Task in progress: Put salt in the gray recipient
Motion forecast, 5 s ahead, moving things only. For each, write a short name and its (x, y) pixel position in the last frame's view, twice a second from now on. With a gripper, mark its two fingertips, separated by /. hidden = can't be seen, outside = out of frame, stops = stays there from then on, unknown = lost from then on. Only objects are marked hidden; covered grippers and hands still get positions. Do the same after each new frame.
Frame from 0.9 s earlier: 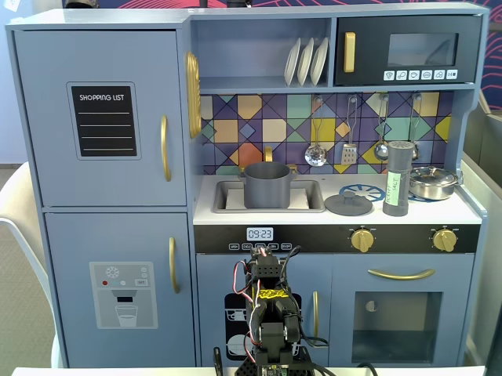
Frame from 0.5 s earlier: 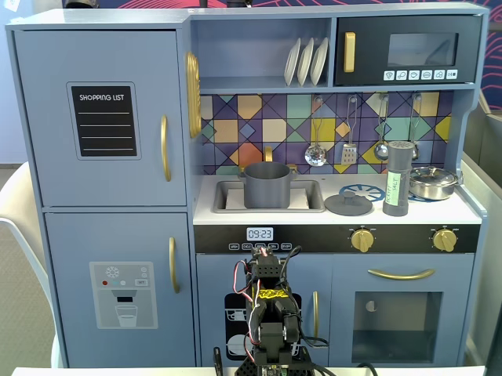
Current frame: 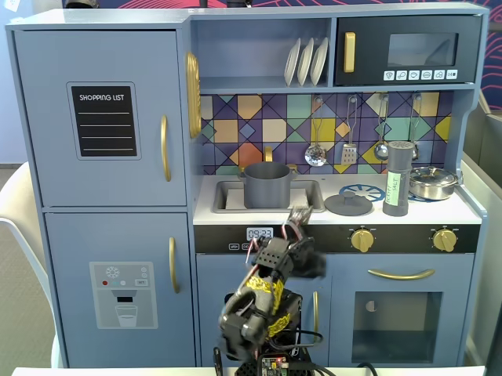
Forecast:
gray salt shaker with green label: (398, 179) (398, 179) (398, 179) (398, 179) (366, 169) (326, 156) (285, 143) (252, 136) (254, 140) (254, 130) (250, 126)
black robot gripper: (324, 262)/(304, 254) (374, 193)/(347, 190) (397, 178)/(372, 176) (413, 181)/(388, 176) (378, 173)/(359, 162) (331, 163)/(320, 145) (283, 153)/(281, 128) (248, 145)/(260, 126) (246, 148)/(260, 130) (246, 138)/(260, 119) (244, 135)/(257, 115)

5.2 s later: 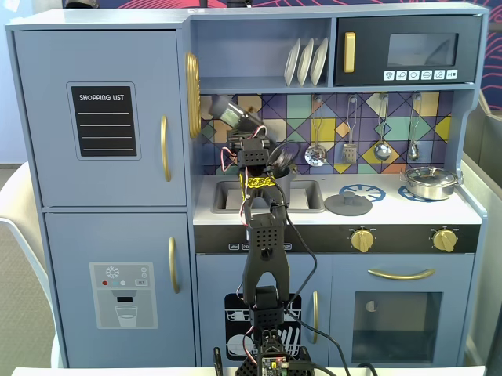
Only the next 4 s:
gray salt shaker with green label: (248, 126) (347, 130) (385, 155) (395, 169) (399, 178) stops
black robot gripper: (242, 136)/(255, 115) (359, 139)/(337, 125) (402, 156)/(376, 151) (413, 169)/(387, 166) (415, 180)/(390, 175) (406, 188)/(377, 179) (347, 211)/(325, 200) (273, 259)/(267, 259) (269, 263)/(264, 263)

